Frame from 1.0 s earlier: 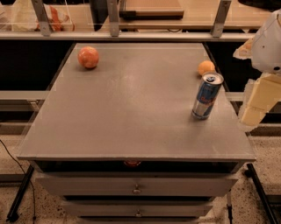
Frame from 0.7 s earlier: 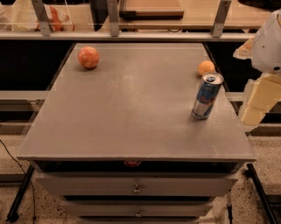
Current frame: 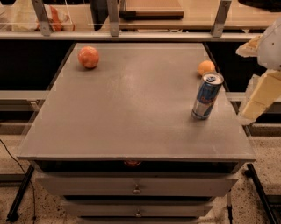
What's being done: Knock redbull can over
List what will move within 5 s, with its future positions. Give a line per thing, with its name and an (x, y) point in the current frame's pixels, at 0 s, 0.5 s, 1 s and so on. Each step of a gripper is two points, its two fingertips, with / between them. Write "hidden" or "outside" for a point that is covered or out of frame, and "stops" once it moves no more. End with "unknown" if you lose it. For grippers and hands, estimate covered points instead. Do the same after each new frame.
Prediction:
white robot gripper with yellow fingers: (237, 52)/(242, 122) (235, 56)/(237, 119) (230, 63)/(230, 119) (222, 71)/(221, 121) (217, 75)/(216, 121) (213, 77)/(212, 122) (207, 78)/(208, 123) (199, 78)/(200, 119) (191, 85)/(192, 108) (193, 87)/(193, 104) (195, 89)/(194, 103)

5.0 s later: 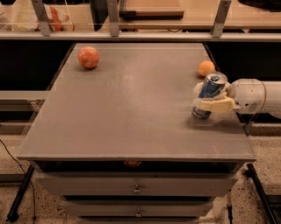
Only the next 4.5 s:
blue and silver Red Bull can: (209, 95) (210, 95) (210, 95) (210, 95) (210, 95) (207, 94) (201, 94) (188, 94) (180, 94) (180, 93)
white robot gripper with yellow fingers: (195, 89)/(194, 103) (195, 89)/(194, 103) (195, 89)/(194, 103) (195, 89)/(195, 103) (194, 89)/(194, 103) (190, 88)/(191, 108) (178, 87)/(184, 122) (167, 89)/(177, 128) (160, 89)/(173, 130) (161, 86)/(173, 128)

